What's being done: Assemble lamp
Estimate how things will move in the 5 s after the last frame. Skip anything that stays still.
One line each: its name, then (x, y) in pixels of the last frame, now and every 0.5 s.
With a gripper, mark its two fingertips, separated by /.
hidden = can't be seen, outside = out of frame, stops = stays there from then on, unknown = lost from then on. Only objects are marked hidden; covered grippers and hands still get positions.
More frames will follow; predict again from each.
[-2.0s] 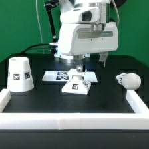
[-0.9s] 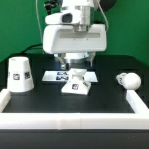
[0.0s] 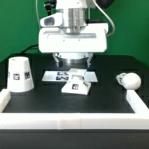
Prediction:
white square lamp base: (77, 83) (77, 83) (77, 83) (77, 83) (77, 83) (78, 84) (79, 85) (88, 92) (95, 95) (101, 97) (112, 103)
gripper: (62, 67)/(85, 67) (63, 67)/(84, 67) (64, 69)/(85, 70) (66, 73)/(87, 74) (69, 74)/(86, 75) (70, 74)/(86, 75) (71, 77)/(88, 77) (80, 84)/(99, 83) (89, 89)/(109, 87) (91, 89)/(110, 87) (99, 93)/(120, 91)

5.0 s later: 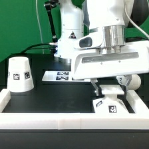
white square lamp base: (112, 103) (121, 107) stops
gripper: (99, 93)/(120, 91) (112, 98)/(133, 96) (111, 99)/(135, 96) (106, 90)/(133, 87) (113, 75)/(138, 73) (120, 76)/(144, 74) (120, 76)/(141, 73) (125, 73)/(145, 70) (130, 70)/outside (130, 71)/(148, 68) (127, 73)/(145, 68)

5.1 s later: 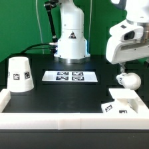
white light bulb: (129, 81) (129, 81) (129, 81) (129, 81) (129, 81) (128, 81) (125, 80) (118, 67) (115, 62) (111, 61) (106, 55)
gripper: (127, 72)/(145, 68) (121, 72)/(140, 68) (120, 72)/(139, 68) (120, 76)/(139, 73) (120, 83)/(138, 80) (119, 85)/(137, 82) (118, 85)/(133, 82) (108, 68)/(124, 63) (107, 67)/(124, 63) (102, 65)/(119, 60) (95, 59)/(114, 55)

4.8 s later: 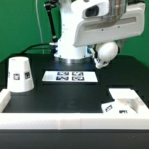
white light bulb: (106, 54) (106, 57) (116, 54) (118, 56) (122, 59) (125, 62) (126, 66) (126, 70) (126, 73) (126, 75) (130, 76)
gripper: (96, 57)/(115, 53) (93, 61)/(113, 58) (105, 55)/(125, 53) (107, 54)/(127, 52) (113, 60)/(135, 57) (113, 62)/(135, 59) (116, 66)/(137, 64) (116, 70)/(138, 67) (116, 74)/(137, 71) (114, 74)/(139, 72) (113, 72)/(138, 70)

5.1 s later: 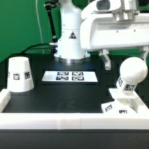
white square lamp base: (122, 107) (122, 107) (122, 107) (121, 107) (121, 107) (120, 107) (119, 107) (117, 105) (114, 104) (110, 103) (111, 101)
white light bulb: (131, 77) (131, 77) (131, 77) (130, 77) (128, 77) (126, 77) (124, 76) (121, 75) (118, 73) (115, 73) (117, 72)
gripper: (113, 70)/(138, 68) (113, 61)/(139, 59) (113, 67)/(138, 63) (114, 67)/(138, 62) (120, 69)/(147, 63) (119, 73)/(145, 67) (115, 70)/(136, 65) (111, 67)/(131, 63) (110, 66)/(130, 62) (107, 65)/(127, 62) (109, 63)/(129, 61)

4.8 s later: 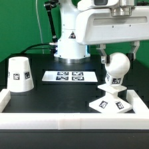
gripper: (108, 63)/(128, 61) (109, 63)/(129, 61) (110, 62)/(132, 60) (112, 61)/(133, 59) (111, 62)/(131, 59) (107, 63)/(136, 59) (103, 66)/(132, 63) (104, 65)/(131, 62) (107, 66)/(134, 61) (104, 71)/(130, 65) (103, 71)/(128, 65)

